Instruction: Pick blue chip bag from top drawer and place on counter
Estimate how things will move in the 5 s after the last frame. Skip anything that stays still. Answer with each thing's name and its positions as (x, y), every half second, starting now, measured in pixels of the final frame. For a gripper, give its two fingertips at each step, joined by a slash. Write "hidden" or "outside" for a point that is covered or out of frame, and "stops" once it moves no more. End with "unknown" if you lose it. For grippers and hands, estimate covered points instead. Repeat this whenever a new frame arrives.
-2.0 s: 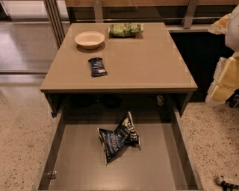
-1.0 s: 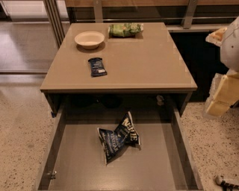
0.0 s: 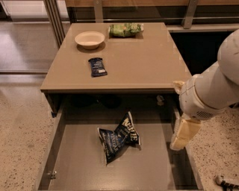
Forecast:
robot gripper: (174, 148)/(174, 83) (172, 151)/(170, 88) (167, 153)/(164, 93) (159, 154)/(156, 97) (148, 154)/(146, 100) (139, 157)/(136, 104) (133, 159)/(128, 110) (129, 162)/(124, 113) (125, 165)/(121, 116) (123, 165)/(121, 118) (122, 166)/(123, 119)

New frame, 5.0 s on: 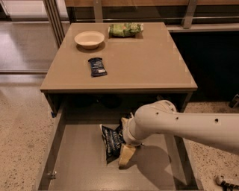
blue chip bag: (121, 137) (120, 138) (119, 140) (119, 140) (119, 140) (119, 136) (116, 129) (112, 119) (107, 108) (106, 97) (111, 86)
robot gripper: (122, 166)/(123, 119) (120, 158)/(121, 125) (118, 150)/(119, 131) (119, 149)/(120, 132) (119, 148)/(120, 132) (119, 144)/(120, 128) (117, 137)/(118, 121) (113, 127)/(113, 110) (108, 117)/(109, 100) (107, 106)/(108, 90) (112, 95)/(112, 78)

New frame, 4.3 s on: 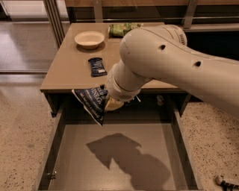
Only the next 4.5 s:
blue chip bag: (105, 100) (109, 90) (114, 79) (117, 71) (121, 61) (127, 61) (128, 64) (127, 67) (127, 66) (126, 63)
robot gripper: (106, 110)/(106, 93) (110, 99)/(111, 82) (115, 88)/(115, 71) (118, 79)/(118, 62) (123, 70)/(122, 53) (128, 69)/(129, 52) (128, 72)/(130, 55) (128, 75)/(130, 58) (126, 77)/(130, 56) (125, 79)/(130, 53)

